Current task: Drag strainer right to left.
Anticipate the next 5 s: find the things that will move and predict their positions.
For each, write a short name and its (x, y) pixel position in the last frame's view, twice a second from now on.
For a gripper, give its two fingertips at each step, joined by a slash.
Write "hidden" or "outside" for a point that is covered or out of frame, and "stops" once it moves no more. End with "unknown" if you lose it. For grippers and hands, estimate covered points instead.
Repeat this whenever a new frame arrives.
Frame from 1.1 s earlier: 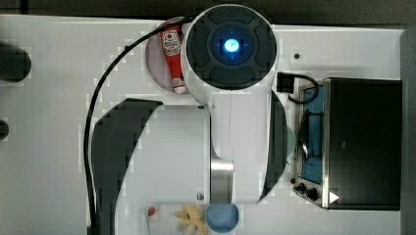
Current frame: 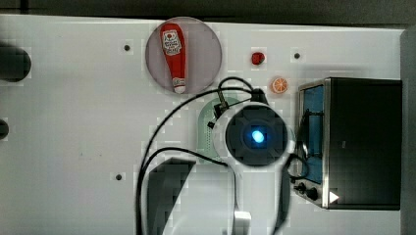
green oval strainer: (225, 138) (225, 138) (225, 138) (221, 139) (202, 139) (173, 135) (146, 133) (126, 138) (103, 138) (86, 135) hidden
gripper: (234, 156)/(221, 121) (216, 170)/(211, 142) (208, 159)/(205, 133) (206, 162)/(204, 136) (186, 160)/(184, 133) (159, 159)/(156, 134) (131, 147)/(127, 121) (113, 159)/(110, 133) (81, 153)/(82, 126) (65, 152)/(66, 125) (67, 162)/(65, 136)

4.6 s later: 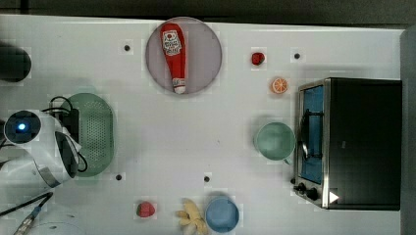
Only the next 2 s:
gripper: (65, 153)/(65, 126) (70, 165)/(67, 138) (95, 143)/(80, 113) (262, 120)/(233, 75) (328, 159)/(305, 116)

